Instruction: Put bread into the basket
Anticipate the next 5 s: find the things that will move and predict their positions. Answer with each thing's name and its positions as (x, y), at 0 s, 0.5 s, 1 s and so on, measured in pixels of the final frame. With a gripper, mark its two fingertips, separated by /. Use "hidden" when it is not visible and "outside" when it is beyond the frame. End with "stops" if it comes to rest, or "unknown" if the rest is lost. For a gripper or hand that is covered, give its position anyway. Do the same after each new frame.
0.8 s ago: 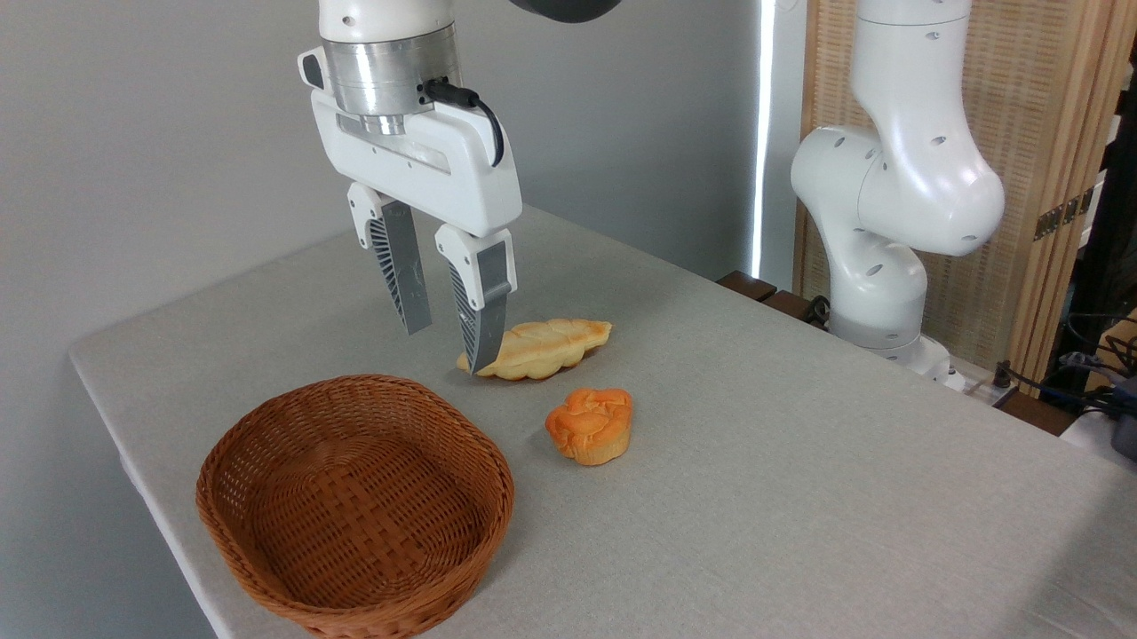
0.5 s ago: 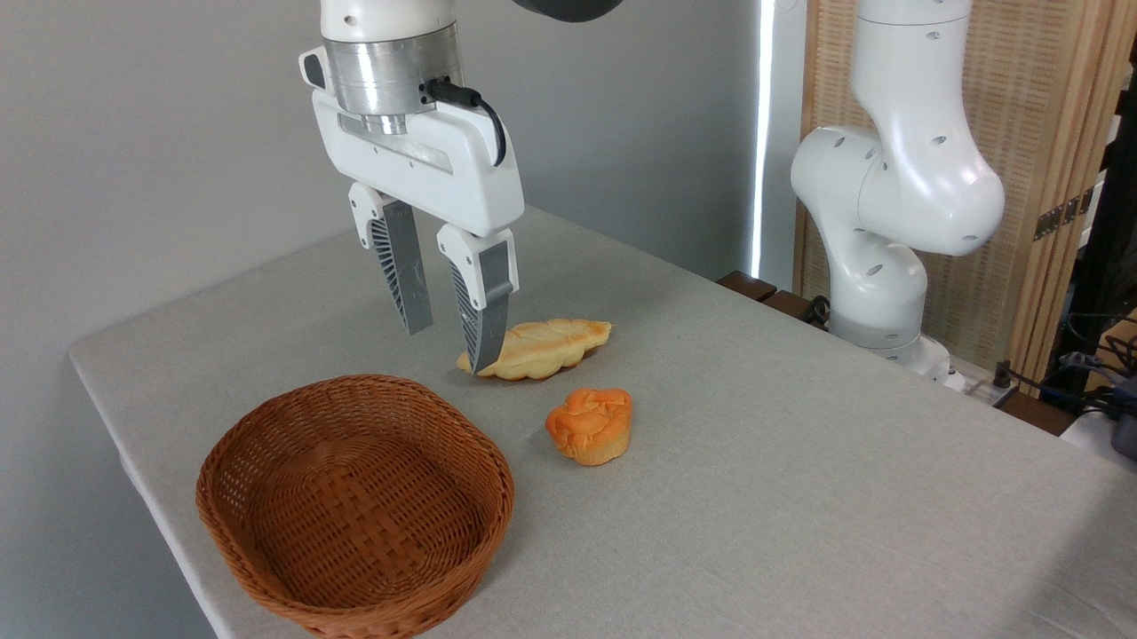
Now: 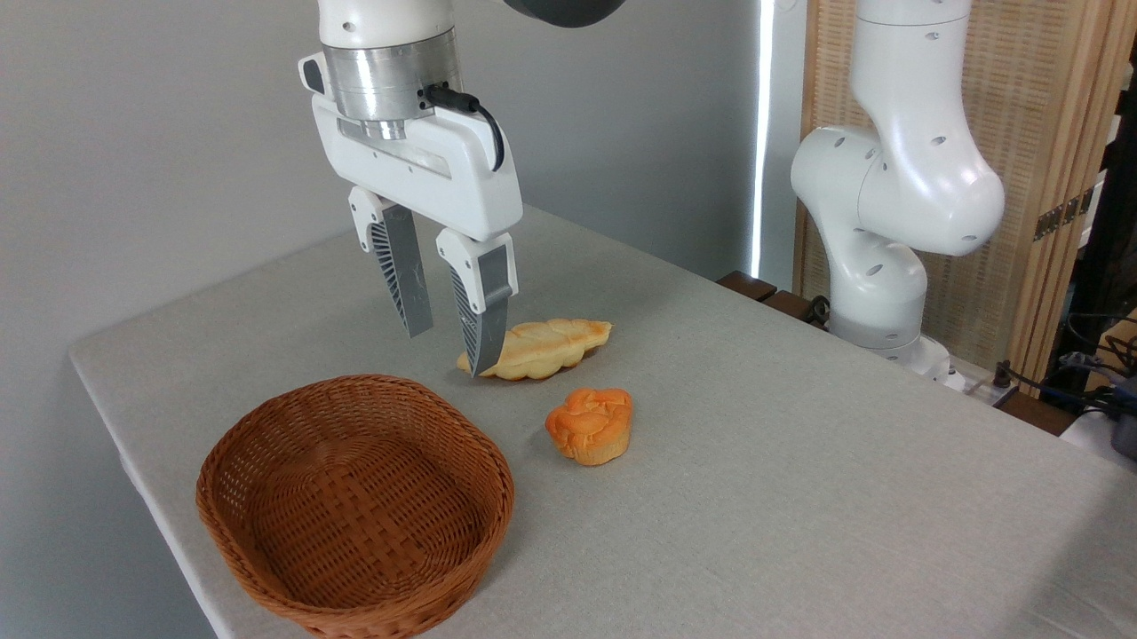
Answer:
orange bread bun: (590, 426) (590, 426) (590, 426) (590, 426) (590, 426) (590, 426) (590, 426) (588, 426) (586, 426) (576, 424) (526, 405)
robot gripper: (421, 334)/(483, 373) (442, 337)/(501, 378) (510, 352)/(564, 391) (560, 371)/(609, 412) (570, 383)/(618, 426) (570, 391)/(618, 433) (570, 395)/(615, 436) (575, 400)/(610, 434) (576, 404)/(604, 430) (567, 403)/(590, 422) (517, 380)/(540, 398)

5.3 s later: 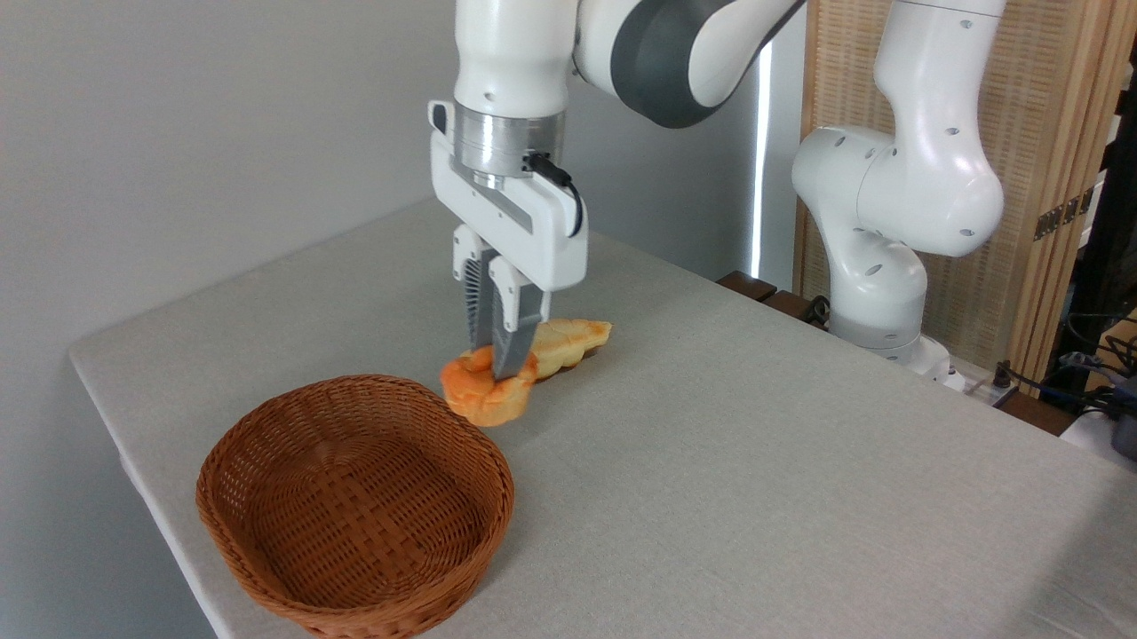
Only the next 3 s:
orange bread bun: (489, 385) (394, 415) (332, 442) stops
robot gripper: (481, 359)/(504, 378) (384, 387)/(410, 406) (322, 415)/(350, 435) (320, 414)/(350, 437) (336, 377)/(387, 415) (393, 336)/(459, 383) (432, 328)/(500, 375)

